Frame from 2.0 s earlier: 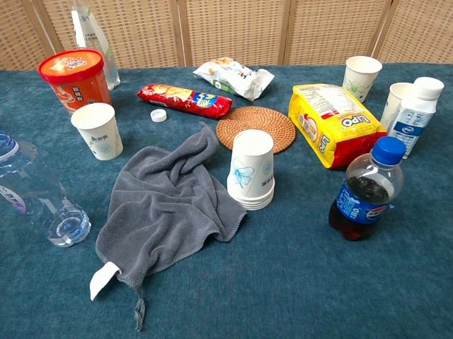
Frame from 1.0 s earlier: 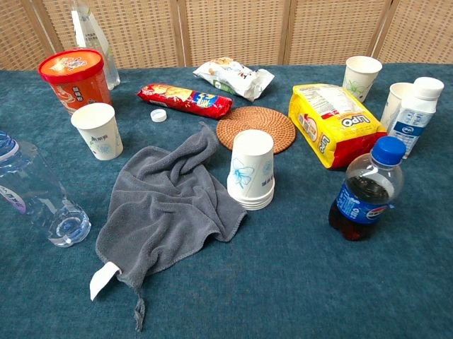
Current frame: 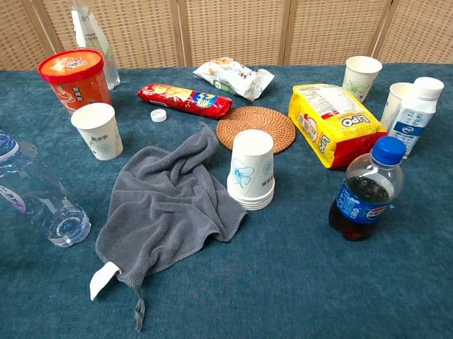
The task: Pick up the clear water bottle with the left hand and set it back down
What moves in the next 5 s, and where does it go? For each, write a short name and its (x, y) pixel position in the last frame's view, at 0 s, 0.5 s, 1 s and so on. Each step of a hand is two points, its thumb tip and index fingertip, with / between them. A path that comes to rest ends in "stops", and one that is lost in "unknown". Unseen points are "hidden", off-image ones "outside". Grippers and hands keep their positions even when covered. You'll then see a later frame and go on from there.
clear plastic water bottle: (37, 192) (37, 192) (37, 192) (33, 186) (23, 172) hidden hidden hidden (1, 68) (3, 63) (4, 65)
five-fingered robot hand: outside (2, 196)/(25, 132) (16, 201)/(55, 141) (30, 195)/(64, 149) (27, 183)/(50, 159) outside outside outside outside outside outside

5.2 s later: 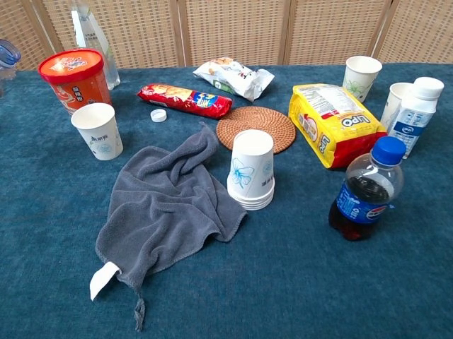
clear plastic water bottle: (5, 66) (7, 69) (8, 71) (10, 73) (12, 75) (15, 74) (17, 74) (18, 75) (17, 74) (20, 73) (21, 75)
five-fingered robot hand: outside outside outside outside (1, 98)/(9, 88) (4, 94)/(16, 85) (7, 92)/(20, 83) (6, 92)/(20, 83) (6, 90)/(20, 80) (10, 89)/(24, 78) (12, 92)/(26, 79)

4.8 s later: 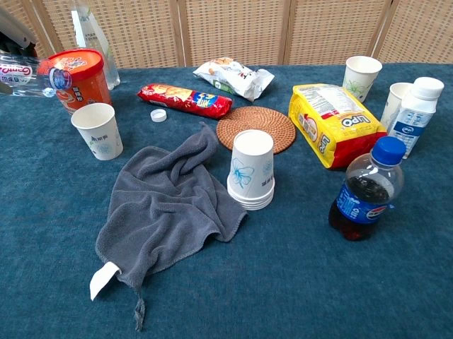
clear plastic water bottle: (21, 75) (21, 76) (22, 76) (19, 78) (16, 76) (16, 72) (19, 76) (19, 75) (10, 110) (16, 120) (23, 132)
five-fingered robot hand: (12, 91)/(26, 79) (11, 93)/(26, 80) (11, 92)/(27, 79) (9, 95)/(23, 84) (13, 93)/(24, 84) (26, 83)/(39, 77) (31, 76)/(54, 76) (20, 65)/(55, 65) (0, 99)/(38, 90) (14, 116)/(46, 103) (27, 132)/(55, 118)

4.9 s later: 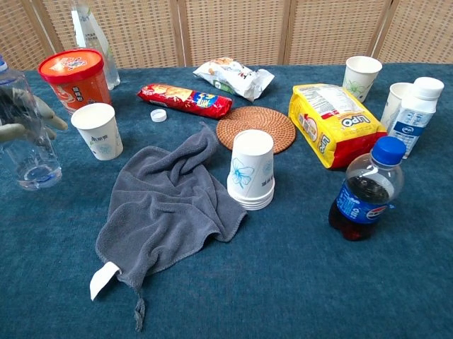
clear plastic water bottle: (21, 130) (32, 140) (40, 155) (43, 160) (41, 164) (40, 164) (38, 166) stops
five-fingered robot hand: (24, 130)/(53, 116) (38, 143)/(65, 128) (50, 160)/(74, 143) (53, 168)/(78, 151) (51, 172)/(78, 154) (45, 167)/(80, 141) (32, 166)/(69, 134) (12, 160)/(50, 123) outside outside outside

